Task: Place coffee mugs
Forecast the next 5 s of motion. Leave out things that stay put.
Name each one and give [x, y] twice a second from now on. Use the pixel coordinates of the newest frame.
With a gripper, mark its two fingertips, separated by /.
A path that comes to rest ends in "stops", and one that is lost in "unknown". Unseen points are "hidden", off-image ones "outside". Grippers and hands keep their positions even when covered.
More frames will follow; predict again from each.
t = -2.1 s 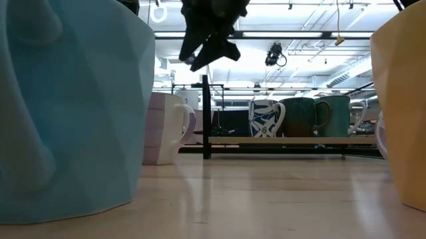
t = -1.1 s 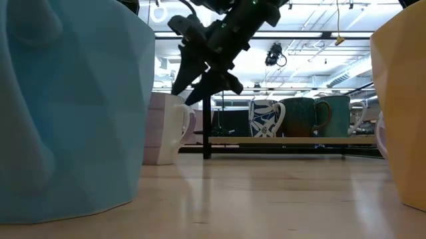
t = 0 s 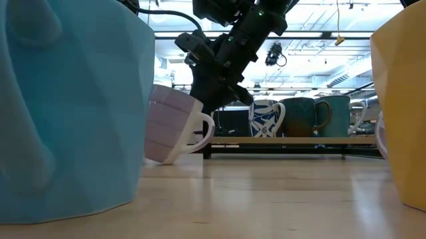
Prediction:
pink and white mug: [175, 124] [178, 124] [193, 88] [215, 66] [237, 60] [242, 73] [240, 88] [237, 102] [237, 114] [236, 115] [234, 116]
robot's right gripper: [189, 114]/[196, 118] [193, 116]/[193, 116] [199, 92]/[199, 93] [238, 52]/[238, 52] [253, 55]/[254, 55] [255, 71]/[256, 71] [252, 86]/[252, 86] [249, 95]/[249, 95] [248, 107]/[249, 107] [247, 108]/[248, 108] [243, 107]/[246, 108]

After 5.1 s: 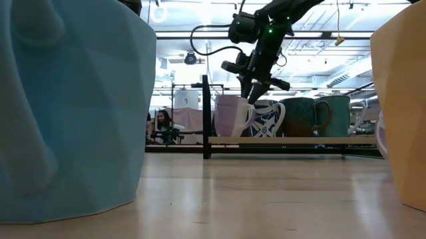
robot's right gripper: [243, 107]/[246, 108] [241, 106]/[248, 108] [242, 106]/[248, 108] [237, 104]/[243, 106] [228, 84]/[234, 87] [215, 70]/[221, 74] [226, 97]/[232, 100] [225, 100]/[231, 103] [227, 100]/[233, 103] stops

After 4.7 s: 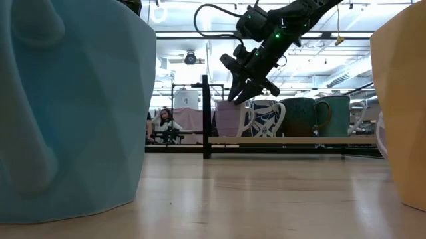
robot's left gripper: [129, 61]/[131, 54] [129, 62]/[131, 54] [125, 61]/[128, 52] [88, 38]/[92, 24] outside outside outside outside outside outside outside
robot's right gripper: [230, 102]/[235, 104] [227, 100]/[232, 103] [222, 70]/[227, 74] [233, 27]/[236, 34] [238, 20]/[240, 27] [238, 20]/[240, 27] [238, 20]/[240, 27] [238, 20]/[240, 27] [238, 20]/[240, 27] [238, 21]/[240, 27] [241, 24]/[243, 30]

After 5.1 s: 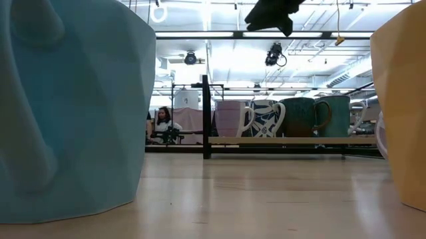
green and white mug: hidden [148, 27] [168, 51] [183, 92] [194, 112] [205, 119] [216, 126] [219, 129] stops
robot's left gripper: outside [122, 23]/[122, 23] [176, 55]/[176, 55] [196, 92]/[196, 92] [205, 107]/[204, 107] [207, 111]/[206, 111] [216, 108]/[215, 109] [229, 100]/[226, 100] [203, 50]/[201, 46] [147, 35]/[147, 31] [150, 32]/[149, 27]
robot's right gripper: [245, 24]/[247, 30] [265, 13]/[266, 20] [268, 10]/[269, 17] [268, 10]/[269, 17] [268, 10]/[269, 17] [268, 10]/[269, 17] [268, 10]/[269, 17] [268, 10]/[269, 17] [269, 4]/[268, 11] [251, 7]/[247, 14] [243, 78]/[237, 81]

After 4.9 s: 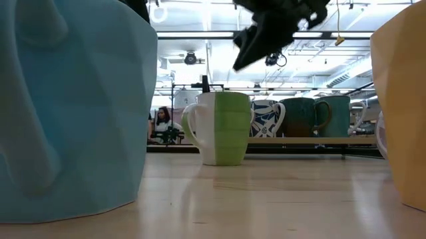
green and white mug: [218, 129] [220, 128] [223, 128] [232, 114] [238, 100] [235, 102] [234, 110] [233, 113] stops
robot's right gripper: [242, 65]/[236, 69] [244, 100]/[237, 101] [242, 112]/[237, 112] [243, 99]/[242, 99] [260, 82]/[259, 82] [251, 91]/[250, 90] [247, 100]/[246, 100] [247, 104]/[246, 104] [244, 106]/[241, 106] [240, 105]/[237, 104] [241, 104]/[236, 104]

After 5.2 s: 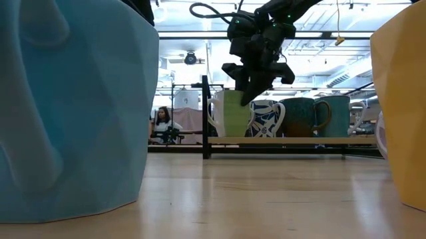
light blue faceted mug: [65, 108] [65, 108] [65, 108] [65, 108] [65, 108] [65, 108] [65, 108] [65, 108] [97, 110] [151, 115] [216, 125]
robot's left gripper: [154, 30]/[153, 25] [154, 30]/[153, 25] [154, 30]/[153, 25] [154, 30]/[154, 25] [156, 28]/[157, 22] [134, 12]/[139, 1] [105, 6]/outside [50, 54]/[62, 39] [44, 92]/[57, 81] [136, 103]/[136, 103] [221, 113]/[221, 113]
robot's right gripper: [242, 104]/[235, 103] [242, 104]/[234, 103] [241, 106]/[234, 104] [240, 97]/[232, 94] [243, 55]/[237, 53] [256, 5]/[251, 8] outside outside outside outside outside

